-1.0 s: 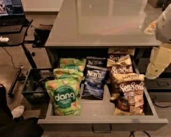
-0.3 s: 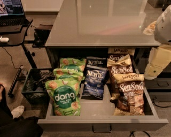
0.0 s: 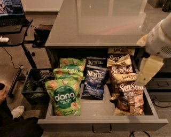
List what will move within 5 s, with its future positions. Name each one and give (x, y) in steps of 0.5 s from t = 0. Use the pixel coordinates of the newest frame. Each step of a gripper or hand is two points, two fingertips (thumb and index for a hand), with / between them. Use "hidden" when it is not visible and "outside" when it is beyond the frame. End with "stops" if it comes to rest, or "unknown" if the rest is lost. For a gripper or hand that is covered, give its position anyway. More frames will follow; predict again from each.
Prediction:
robot gripper: (139, 84)/(137, 44) (125, 90)/(125, 56) (118, 91)/(120, 58) (113, 90)/(115, 59) (105, 89)/(108, 59) (95, 84)/(97, 55) (94, 85)/(96, 56) (92, 87)/(95, 61) (92, 89)/(96, 64) (92, 89)/(95, 67) (91, 86)/(92, 71)
human hand: (5, 87)/(2, 83) (6, 82)/(3, 80) outside outside outside outside outside outside outside outside outside

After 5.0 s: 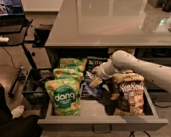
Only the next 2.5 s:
blue Kettle chip bag: (93, 84) (93, 82) (93, 80) (94, 77) (95, 73) (95, 69)
robot gripper: (91, 86)/(92, 71) (91, 82)/(92, 73) (91, 80)/(91, 73) (91, 77)/(91, 70) (92, 71)/(93, 64) (93, 67)/(93, 59)

